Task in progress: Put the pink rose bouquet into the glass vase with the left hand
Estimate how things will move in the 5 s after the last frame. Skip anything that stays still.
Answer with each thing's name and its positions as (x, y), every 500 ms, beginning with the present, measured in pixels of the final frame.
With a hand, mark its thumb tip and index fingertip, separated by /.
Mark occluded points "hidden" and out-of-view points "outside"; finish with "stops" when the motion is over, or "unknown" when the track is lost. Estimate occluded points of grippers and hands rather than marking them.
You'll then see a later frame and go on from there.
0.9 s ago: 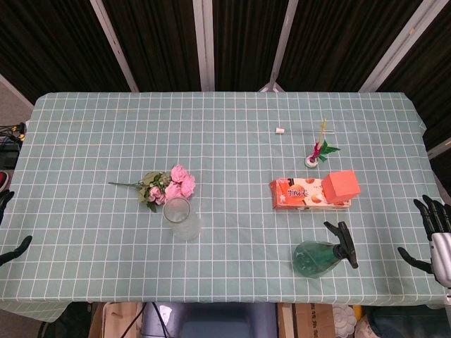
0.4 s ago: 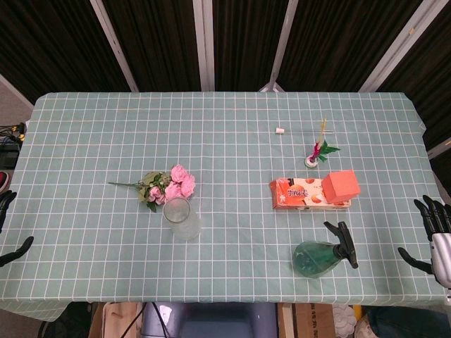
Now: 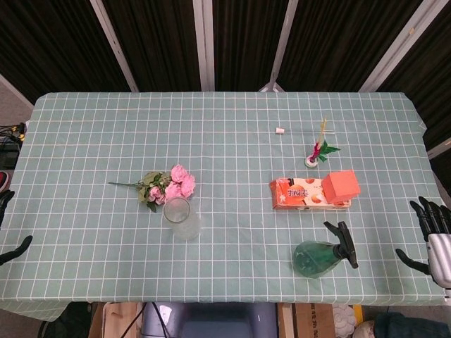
pink rose bouquet: (165, 187) (165, 187) (165, 187) (165, 187) (165, 187) (166, 187) (167, 190) (161, 189) (135, 170) (102, 160) (82, 161)
left robot hand: (31, 237)/(14, 192) (71, 221)/(70, 175) (113, 211)/(122, 168) (143, 206)/(154, 168) (156, 204)/(167, 168) (163, 201)/(173, 169) (165, 199)/(175, 176) (160, 196)/(170, 174) (130, 186)/(135, 154) (94, 186)/(92, 149) (77, 194)/(73, 163)

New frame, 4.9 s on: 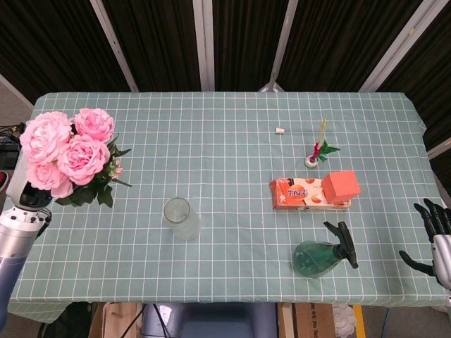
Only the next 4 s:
pink rose bouquet: (73, 158) (115, 169) (144, 180) (170, 190) (184, 199) (189, 202) stops
left robot hand: (69, 194)/(65, 162) (111, 198)/(106, 168) (139, 205)/(135, 176) (165, 212)/(162, 184) (173, 222)/(176, 175) (169, 225)/(175, 166) (121, 223)/(117, 169) (65, 226)/(51, 179) (51, 234)/(34, 189)

